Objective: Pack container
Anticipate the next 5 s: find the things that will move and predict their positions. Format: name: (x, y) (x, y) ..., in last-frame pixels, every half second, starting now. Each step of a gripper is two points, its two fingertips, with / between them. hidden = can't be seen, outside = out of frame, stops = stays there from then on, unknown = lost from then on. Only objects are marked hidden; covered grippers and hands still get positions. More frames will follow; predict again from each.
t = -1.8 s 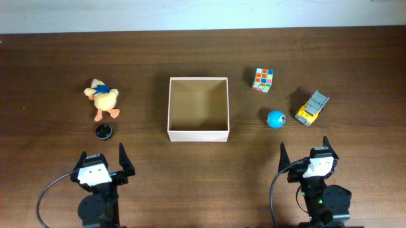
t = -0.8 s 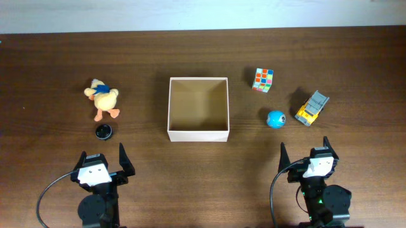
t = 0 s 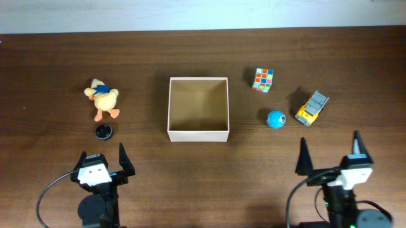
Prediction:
robot's right gripper: (302, 137)/(344, 133) (306, 112)/(349, 105) (280, 108)/(313, 102) (269, 98)/(298, 102) (268, 72)/(297, 76) (266, 55)/(294, 55) (250, 62)/(277, 64) (254, 68)/(281, 75) (251, 73)/(276, 80) (254, 75)/(270, 78) (254, 78)/(269, 79)

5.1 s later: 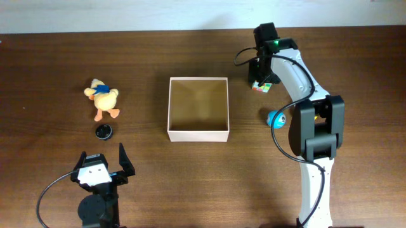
multicolored puzzle cube: (263, 81) (265, 71) (267, 62) (261, 56) (224, 64) (211, 81) (208, 87) (212, 88) (216, 88) (218, 90) (218, 94)
robot's right gripper: (255, 78)/(268, 79) (259, 77)/(269, 78) (260, 68)/(270, 69) (256, 44)/(267, 43) (218, 57)/(229, 53) (197, 82)/(209, 78) (197, 82)/(209, 81) (210, 91)/(221, 90) (209, 85)/(220, 85) (210, 89)/(221, 88) (208, 90)/(224, 89)

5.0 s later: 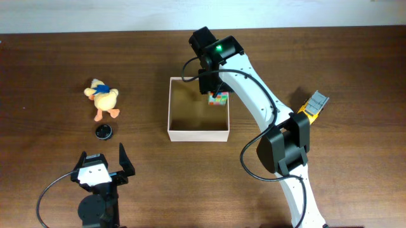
multicolored puzzle cube: (218, 94) (216, 103) stops
robot's right gripper: (208, 90)/(224, 89) (203, 90)/(226, 88) (195, 87)/(206, 85) (202, 109)/(202, 109) (216, 110)/(216, 110) (215, 109)/(215, 109) (212, 111)/(212, 111) (208, 114)/(208, 114) (206, 114)/(206, 114) (206, 114)/(206, 114) (209, 116)/(209, 116)

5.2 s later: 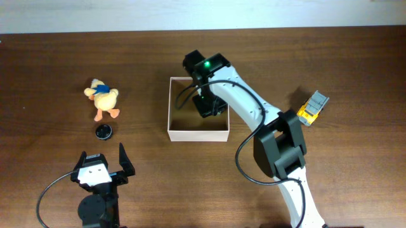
multicolored puzzle cube: (216, 103) (218, 98) (217, 97) (217, 97) (216, 96) (218, 96) stops
robot's right gripper: (213, 113)/(213, 113) (217, 106)/(217, 106) (211, 107)/(212, 107) (197, 106)/(197, 106) (197, 95)/(197, 95) (205, 94)/(205, 94) (207, 94)/(207, 94) (198, 90)/(198, 90) (225, 69)/(239, 64) (280, 77)/(303, 78) (278, 96)/(296, 99)

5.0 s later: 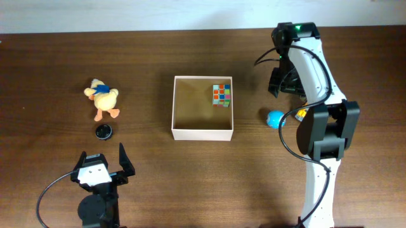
yellow and gray toy truck: (312, 108) (312, 108) (312, 108) (312, 108) (311, 108) (309, 107) (309, 104) (309, 97) (309, 91) (286, 70) (232, 66)
robot's right gripper: (278, 96)/(297, 99) (292, 94)/(309, 101) (299, 89)/(316, 96) (309, 87)/(324, 96) (303, 97)/(320, 105) (305, 98)/(314, 102) (305, 95)/(314, 99) (305, 94)/(314, 97) (305, 84)/(313, 87) (287, 54)/(297, 55) (223, 62)/(233, 59)

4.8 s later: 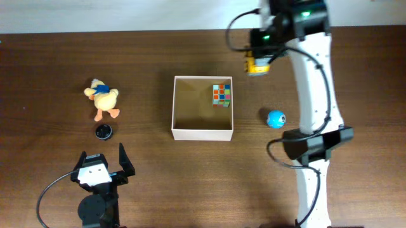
yellow and gray toy truck: (258, 58) (195, 77) (193, 85) (192, 92) (190, 93) (182, 99) (182, 102) stops
robot's right gripper: (254, 50)/(264, 49) (191, 73)/(200, 69) (184, 88)/(193, 85) (186, 87)/(195, 86) (184, 87)/(193, 87) (173, 97)/(182, 96) (164, 95)/(187, 94) (171, 98)/(187, 97) (194, 93)/(194, 93) (195, 94)/(195, 94) (194, 97)/(194, 97)

